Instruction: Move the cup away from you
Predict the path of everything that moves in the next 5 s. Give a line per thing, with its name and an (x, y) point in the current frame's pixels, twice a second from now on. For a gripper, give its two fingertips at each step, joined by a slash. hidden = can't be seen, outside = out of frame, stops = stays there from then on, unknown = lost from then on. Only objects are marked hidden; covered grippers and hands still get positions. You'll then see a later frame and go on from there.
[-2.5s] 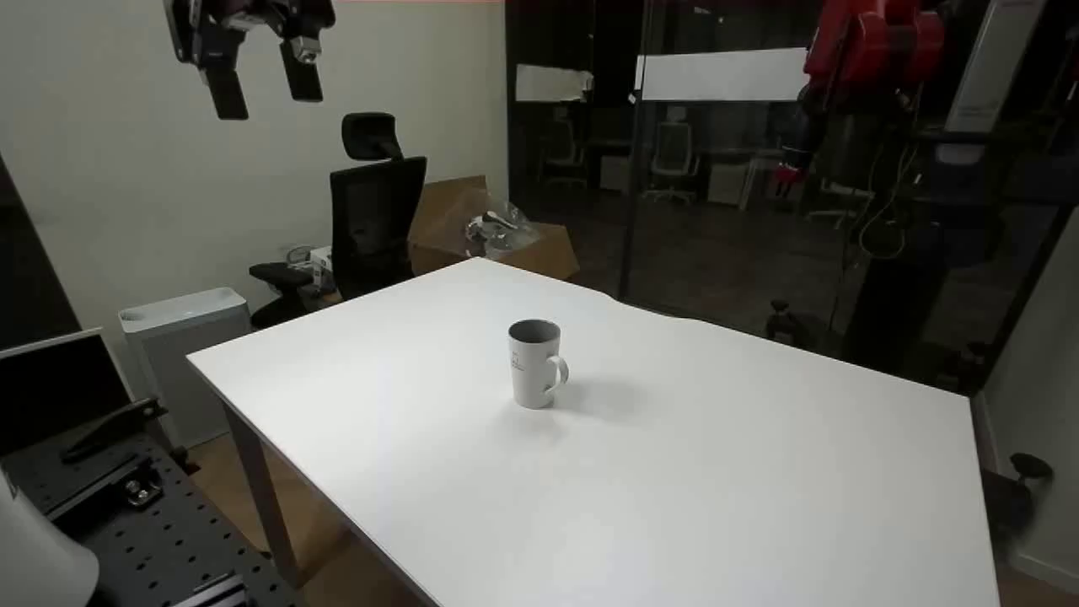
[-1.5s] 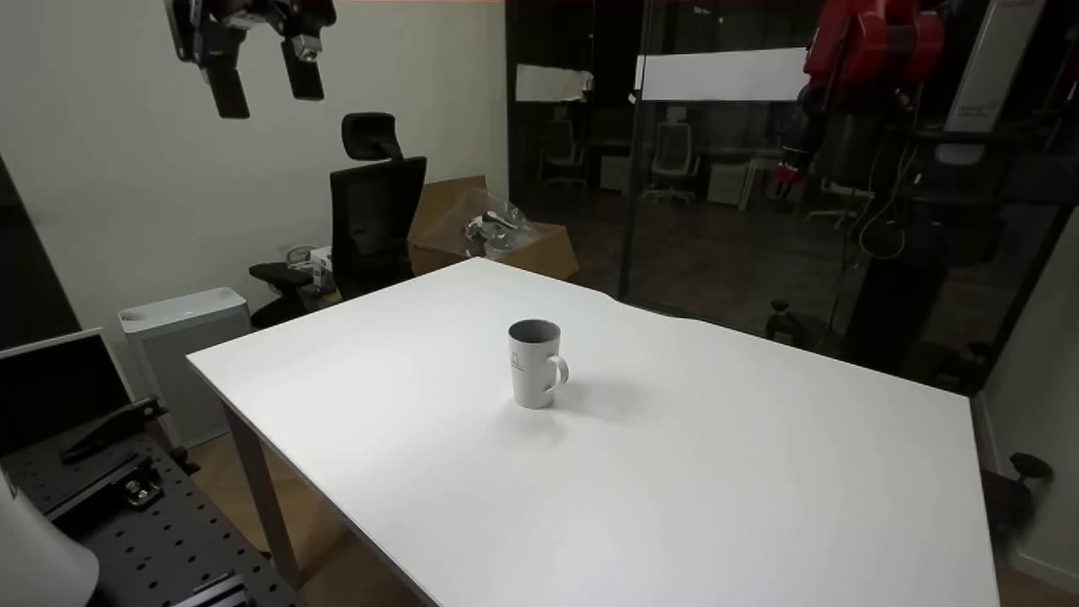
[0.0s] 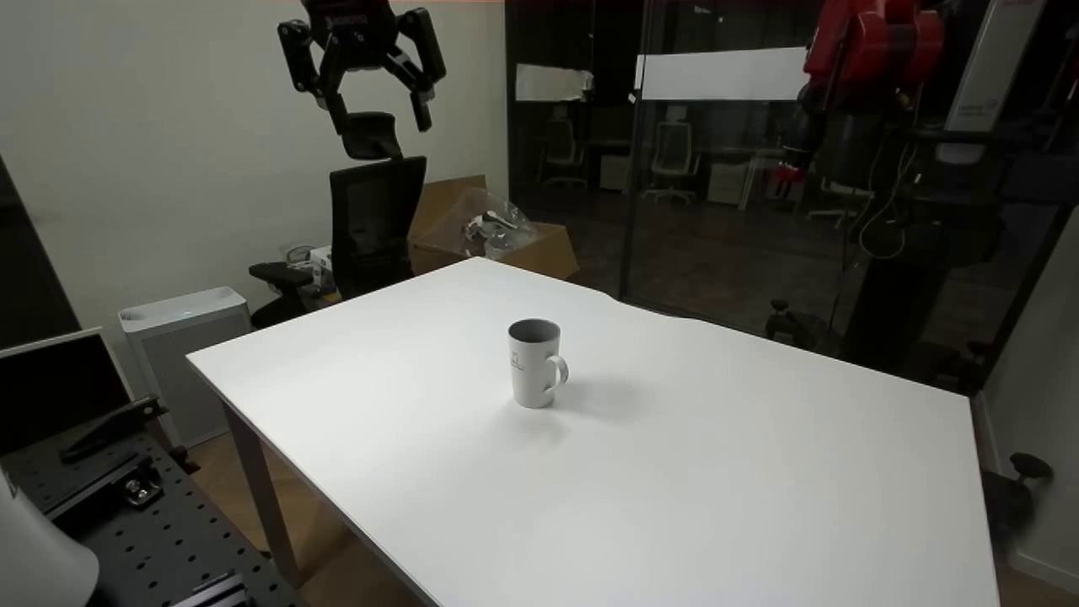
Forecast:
gripper: (424, 127)/(351, 131) (427, 120)/(360, 123) (479, 168)/(427, 165) (491, 217)/(441, 208) (509, 235)/(460, 225) (535, 262)/(477, 256) (539, 271)/(481, 266) (541, 313)/(486, 311) (543, 316)/(489, 315) (547, 311)/(496, 316) (533, 317)/(483, 322)

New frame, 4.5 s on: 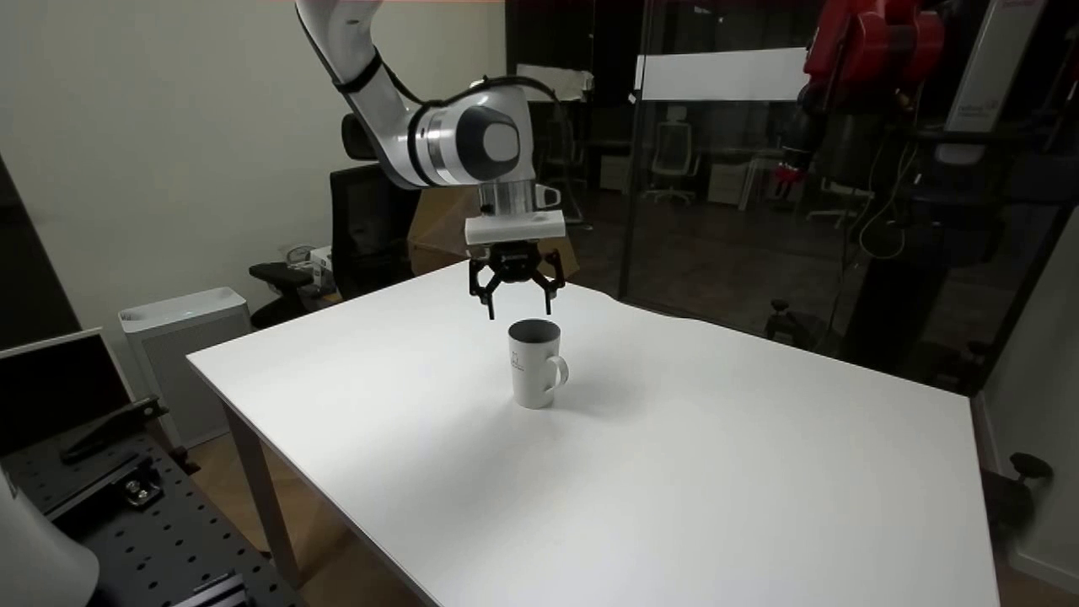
white mug: (536, 363) (536, 363) (536, 363) (535, 363) (534, 363) (532, 365) (531, 366) (533, 364) (565, 335) (576, 326) (578, 324)
gripper: (547, 311)/(496, 316) (531, 318)/(481, 322) (515, 328)/(464, 332) (514, 339)/(485, 340) (512, 344)/(507, 344) (509, 341)/(504, 341) (510, 340)/(504, 340) (511, 339)/(506, 339) (548, 313)/(543, 313) (561, 301)/(557, 300) (565, 299)/(561, 298)

